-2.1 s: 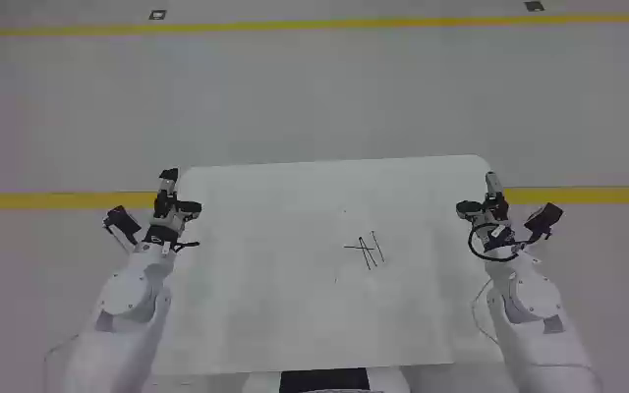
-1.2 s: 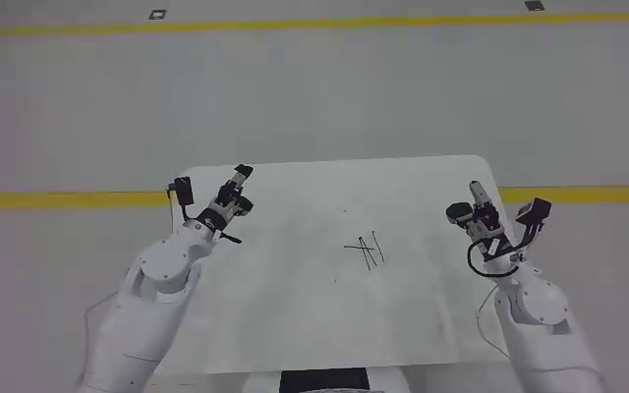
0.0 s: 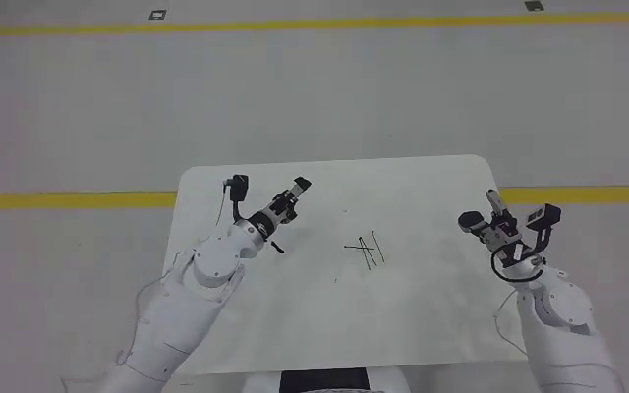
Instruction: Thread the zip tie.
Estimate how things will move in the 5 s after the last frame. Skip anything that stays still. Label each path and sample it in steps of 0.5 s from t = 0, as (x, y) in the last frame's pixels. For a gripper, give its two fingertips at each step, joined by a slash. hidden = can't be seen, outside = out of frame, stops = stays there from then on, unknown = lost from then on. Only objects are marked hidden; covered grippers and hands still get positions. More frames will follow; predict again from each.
left gripper: (307, 180)/(295, 210) (340, 190)/(321, 212) (371, 209)/(347, 223) (401, 230)/(373, 236) (409, 237)/(380, 241) (407, 239)/(380, 243) (401, 242)/(373, 244) (395, 245)/(365, 245) (390, 245)/(361, 245) (381, 251)/(353, 248) (383, 254)/(353, 250)

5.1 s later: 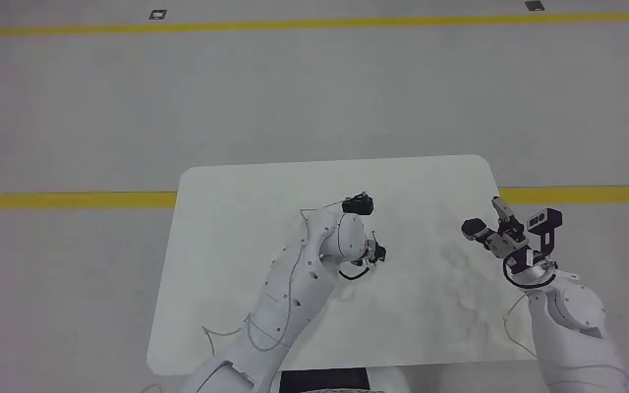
left gripper: (384, 254)/(354, 251) (382, 252)/(352, 249) (379, 249)/(350, 248) (379, 248)/(349, 247) (379, 248)/(349, 247) (379, 247)/(349, 246) (379, 246)/(349, 245) (380, 245)/(349, 243) (381, 244)/(350, 242) (379, 243)/(349, 241) (376, 241)/(347, 241)

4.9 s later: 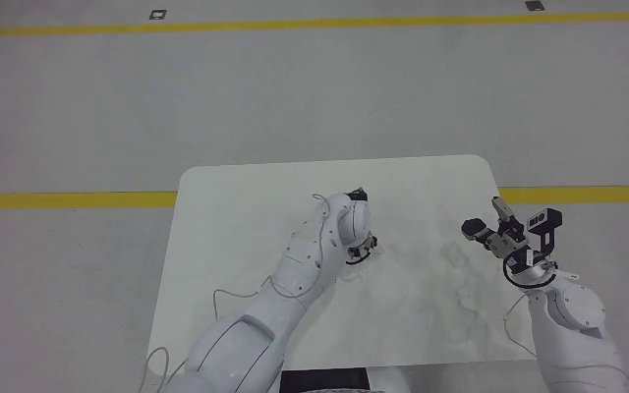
left gripper: (376, 242)/(347, 241) (376, 241)/(347, 240) (375, 242)/(348, 241) (373, 244)/(350, 242) (370, 244)/(353, 243) (366, 243)/(356, 243) (363, 242)/(359, 242) (362, 241)/(358, 241) (366, 236)/(362, 236) stops

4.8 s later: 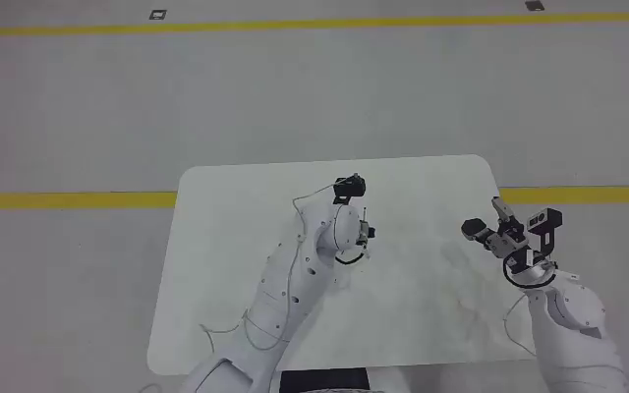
black zip tie: (363, 225) (360, 231) (364, 237) (372, 244) stops
left gripper: (374, 232)/(369, 233) (367, 241)/(363, 241) (370, 251)/(366, 250) (377, 259)/(374, 258) (368, 254)/(364, 253) (366, 253)/(362, 253) (365, 253)/(361, 253) (365, 253)/(361, 253) (367, 255)/(359, 253) (369, 258)/(356, 251) (375, 259)/(353, 250)
right gripper: (494, 197)/(464, 226) (469, 203)/(450, 229) (437, 212)/(428, 234) (403, 222)/(402, 239) (387, 227)/(389, 238) (379, 229)/(382, 238) (377, 230)/(378, 237) (375, 233)/(376, 238) (375, 234)/(376, 238) (377, 234)/(377, 237) (383, 231)/(383, 234)

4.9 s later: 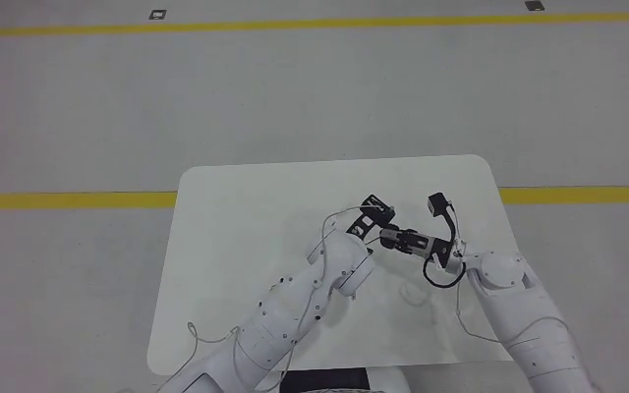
black zip tie: (370, 243) (379, 231) (379, 229) (375, 230) (374, 230) (373, 231) (371, 232) (376, 230) (371, 232) stops
left gripper: (371, 260)/(349, 250) (394, 253)/(369, 252) (402, 239)/(375, 253) (397, 227)/(376, 250) (391, 219)/(378, 246) (386, 214)/(377, 243) (389, 220)/(378, 243) (387, 219)/(375, 243) (389, 221)/(379, 243) stops
right gripper: (380, 233)/(380, 236) (394, 222)/(393, 225) (395, 220)/(394, 223) (392, 222)/(391, 225) (392, 223)/(390, 226) (391, 225)/(389, 229) (389, 227)/(388, 230) (395, 222)/(393, 226) (389, 226)/(387, 229) (385, 229)/(384, 231) (385, 230)/(383, 233)

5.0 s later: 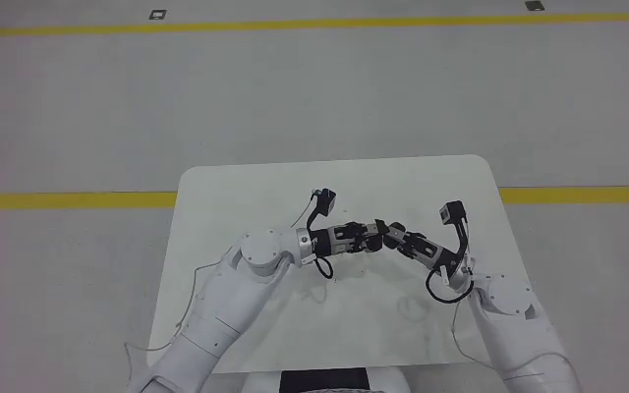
black zip tie: (367, 235) (367, 235) (367, 235) (367, 235) (365, 234) (364, 233) (361, 233) (338, 229) (320, 229) (312, 229) (299, 226)
left gripper: (387, 226)/(381, 243) (383, 229)/(381, 242) (381, 231)/(380, 239) (381, 234)/(381, 237) (379, 233)/(379, 236) (377, 232)/(377, 234) (374, 231)/(374, 234) (349, 227)/(349, 230) (331, 227)/(331, 230) (323, 227)/(323, 230) (309, 224)/(309, 226)
right gripper: (385, 230)/(383, 233) (386, 229)/(384, 233) (385, 229)/(383, 233) (385, 229)/(384, 233) (390, 226)/(388, 234) (396, 223)/(393, 234) (403, 221)/(399, 236) (407, 220)/(404, 237) (383, 222)/(389, 240) (357, 224)/(372, 242) (344, 227)/(363, 242)

